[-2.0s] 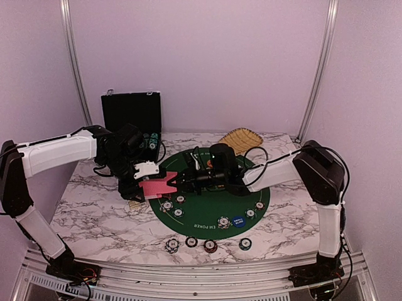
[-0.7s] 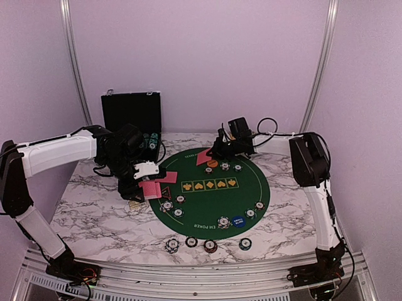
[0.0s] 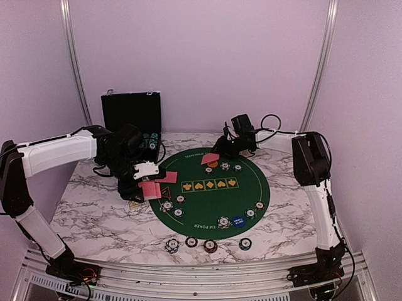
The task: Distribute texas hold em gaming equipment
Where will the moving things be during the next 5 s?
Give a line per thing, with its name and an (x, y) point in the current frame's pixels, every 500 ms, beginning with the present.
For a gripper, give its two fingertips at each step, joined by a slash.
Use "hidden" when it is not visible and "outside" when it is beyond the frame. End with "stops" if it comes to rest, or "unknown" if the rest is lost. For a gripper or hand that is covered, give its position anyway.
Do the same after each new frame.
robot's right gripper: (212, 152)/(219, 155) (218, 141)/(234, 148) (192, 173)/(207, 184) (165, 187)/(177, 199) (157, 184)/(168, 198) (149, 185)/(159, 199) (142, 186)/(152, 199) (139, 185)/(149, 199) (145, 186)/(154, 199) (151, 184)/(159, 195) (153, 177)/(160, 189)

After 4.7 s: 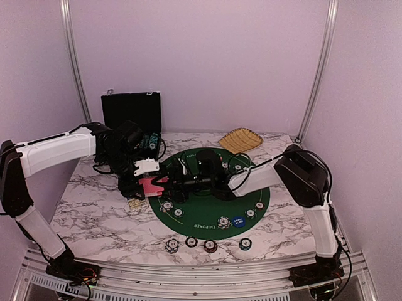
red-backed playing card: (155, 186) (154, 186) (153, 185) (154, 185) (155, 184) (156, 183) (156, 183) (177, 185) (199, 187) (216, 198) (223, 206)
robot's right gripper: (153, 182)/(160, 193) (153, 178)/(160, 189) (146, 183)/(154, 194) (152, 184)/(158, 193) (157, 182)/(161, 188) (160, 180)/(162, 183) (164, 182)/(165, 184) (168, 183)/(168, 183) (207, 183)/(207, 183) (228, 198)/(228, 198) (233, 205)/(233, 205)

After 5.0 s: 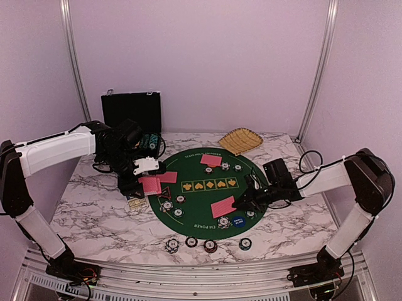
robot's right gripper: (233, 205)/(233, 205) (235, 205)/(239, 208) (225, 183)/(238, 191) (173, 185)/(185, 196) (158, 184)/(168, 198) (149, 184)/(158, 198) (142, 183)/(150, 198) (140, 184)/(149, 198) (145, 183)/(153, 196) (150, 182)/(157, 193) (154, 180)/(162, 191)

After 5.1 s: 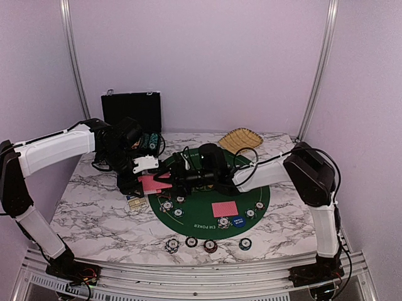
red-backed playing card: (156, 182) (158, 181) (161, 179) (177, 170) (176, 170) (170, 173) (166, 175) stops
robot's right gripper: (155, 178)/(162, 188) (158, 178)/(161, 182) (165, 179)/(165, 179) (180, 170)/(180, 170) (176, 166)/(176, 166) (168, 170)/(168, 170) (165, 168)/(173, 173) (167, 167)/(181, 173) (175, 167)/(190, 176) (159, 184)/(170, 196) (150, 184)/(159, 197)

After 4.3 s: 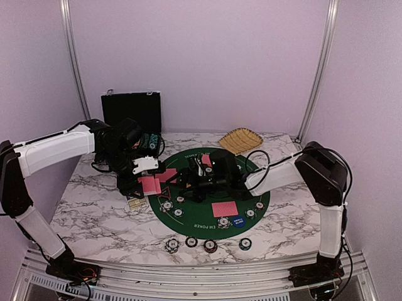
red-backed playing card: (151, 185) (151, 185) (151, 184) (151, 184) (152, 184) (153, 183) (154, 183) (158, 184) (166, 187) (177, 186) (202, 168)
robot's right gripper: (166, 183)/(178, 194) (153, 187)/(162, 199) (143, 183)/(152, 196) (136, 183)/(145, 196) (140, 182)/(148, 194) (147, 181)/(155, 191) (154, 179)/(160, 186) (158, 180)/(162, 185) (165, 178)/(167, 181) (177, 176)/(177, 176) (205, 158)/(205, 158)

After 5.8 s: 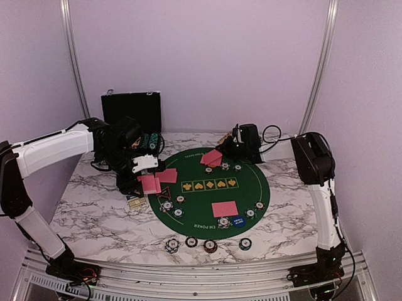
robot's right gripper: (216, 148)/(216, 148) (216, 146)/(221, 150) (219, 131)/(232, 139) (196, 158)/(211, 166) (166, 179)/(178, 188) (153, 186)/(163, 196) (144, 185)/(154, 197) (141, 182)/(150, 196) (139, 181)/(147, 194) (145, 179)/(153, 190) (149, 179)/(157, 187)

